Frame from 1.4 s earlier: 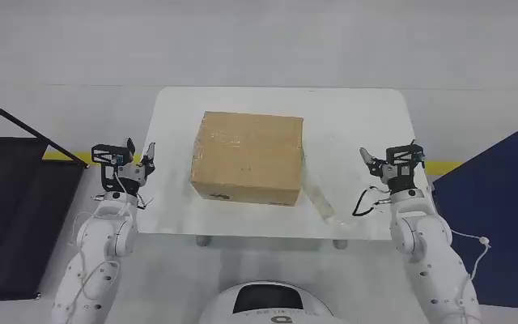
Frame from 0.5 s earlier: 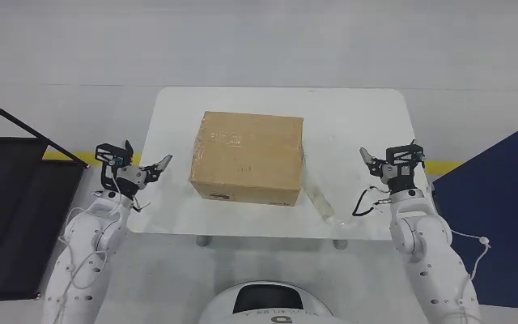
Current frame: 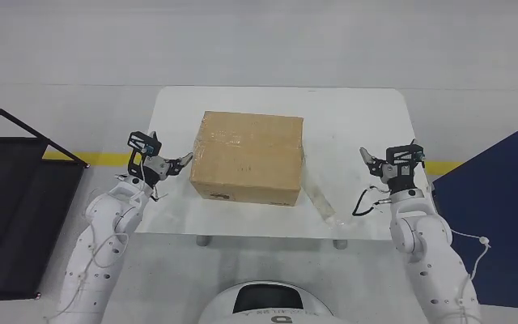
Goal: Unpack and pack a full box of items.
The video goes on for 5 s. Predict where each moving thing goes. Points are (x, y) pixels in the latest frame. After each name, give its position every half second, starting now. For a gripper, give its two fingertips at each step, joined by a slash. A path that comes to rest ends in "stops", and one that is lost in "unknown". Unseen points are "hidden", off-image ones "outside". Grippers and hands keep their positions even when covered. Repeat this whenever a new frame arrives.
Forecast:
robot's left gripper: (154, 134)/(196, 156) (164, 135)/(198, 162) (161, 153)/(192, 191) (125, 141)/(162, 168) stops
robot's right gripper: (358, 148)/(411, 140) (358, 148)/(411, 140) (358, 148)/(411, 140) (340, 139)/(390, 128) (293, 163)/(331, 130) (282, 162)/(318, 128) (288, 154)/(322, 121) (292, 120)/(336, 92) (282, 93)/(324, 79) (269, 88)/(310, 73) (281, 88)/(323, 84)

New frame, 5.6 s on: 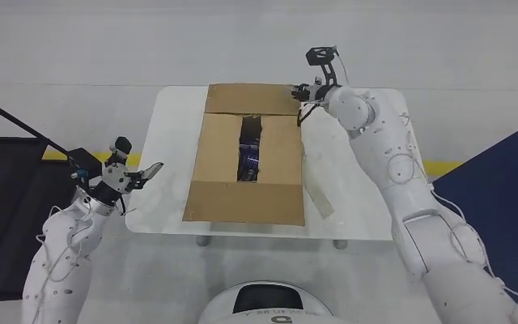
robot's left gripper: (124, 138)/(163, 166) (176, 115)/(219, 157) (217, 121)/(242, 163) (241, 122)/(265, 163) (253, 121)/(287, 162) (286, 135)/(310, 179) (211, 104)/(266, 142) (84, 119)/(147, 131) (88, 122)/(149, 134) (88, 122)/(149, 134) (105, 127)/(160, 141)
robot's right gripper: (279, 89)/(314, 84) (309, 134)/(342, 121) (299, 150)/(331, 134) (291, 157)/(323, 137) (303, 162)/(329, 140) (359, 191)/(379, 165) (359, 159)/(387, 133) (308, 126)/(341, 95) (294, 135)/(323, 111) (291, 128)/(317, 113) (268, 128)/(296, 101)

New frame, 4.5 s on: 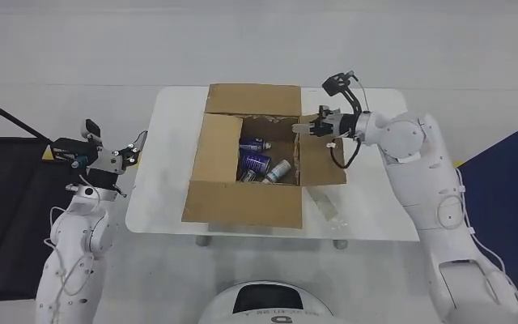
robot's left gripper: (88, 122)/(149, 134) (105, 127)/(160, 141) (149, 134)/(192, 153) (161, 133)/(202, 154) (123, 127)/(171, 140) (50, 143)/(105, 143) (79, 129)/(133, 137) stops
robot's right gripper: (291, 128)/(317, 113) (268, 128)/(296, 101) (253, 149)/(274, 110) (225, 145)/(245, 105) (197, 136)/(217, 90) (186, 163)/(196, 117) (185, 137)/(196, 93) (211, 154)/(217, 113) (215, 164)/(218, 123) (227, 170)/(227, 152) (229, 166)/(230, 153)

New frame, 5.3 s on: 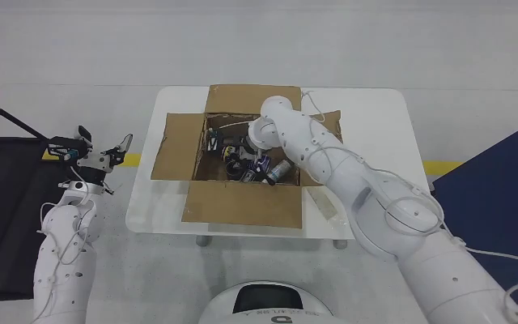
gray metal cylinder: (234, 171) (234, 171) (236, 173) (234, 169) (227, 150) (238, 119) (294, 117) (350, 114) (393, 118) (389, 147) (385, 159)
robot's right gripper: (235, 166)/(236, 157) (231, 167)/(233, 154) (233, 171)/(234, 162) (232, 163)/(232, 162) (223, 142)/(223, 141) (244, 108)/(244, 107) (274, 111)/(274, 111) (362, 85)/(362, 84) (408, 115)/(408, 115) (404, 147)/(404, 147) (392, 155)/(393, 155)

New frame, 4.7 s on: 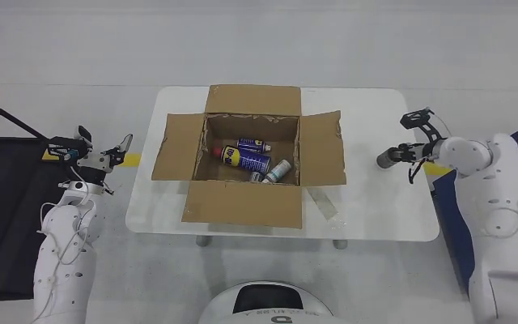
robot's right gripper: (398, 151)/(398, 151) (386, 158)/(392, 156) (391, 148)/(418, 142) (335, 132)/(377, 95) (304, 121)/(342, 84) (301, 124)/(337, 86) (260, 147)/(281, 105) (239, 169)/(254, 129) (236, 173)/(248, 140) (238, 170)/(246, 148) (239, 177)/(249, 150)

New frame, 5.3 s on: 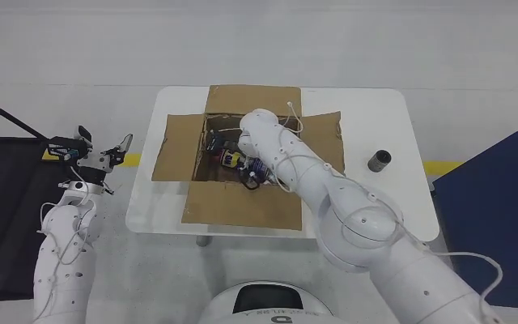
large WD-40 can: (241, 163) (235, 158) (245, 158) (253, 161) (254, 162) (254, 162) (253, 162) (250, 159) (247, 155) (249, 153) (258, 152)
small blue spray can: hidden hidden hidden (252, 148) (252, 148) (252, 149) (251, 150) (250, 156) (249, 161) stops
robot's right gripper: (241, 170)/(247, 154) (236, 165)/(240, 149) (244, 163)/(248, 146) (250, 167)/(257, 147) (246, 175)/(257, 140) (250, 172)/(256, 148) (250, 169)/(256, 150) (241, 159)/(246, 139) (229, 151)/(230, 130) (248, 147)/(248, 146) (247, 153)/(262, 125)

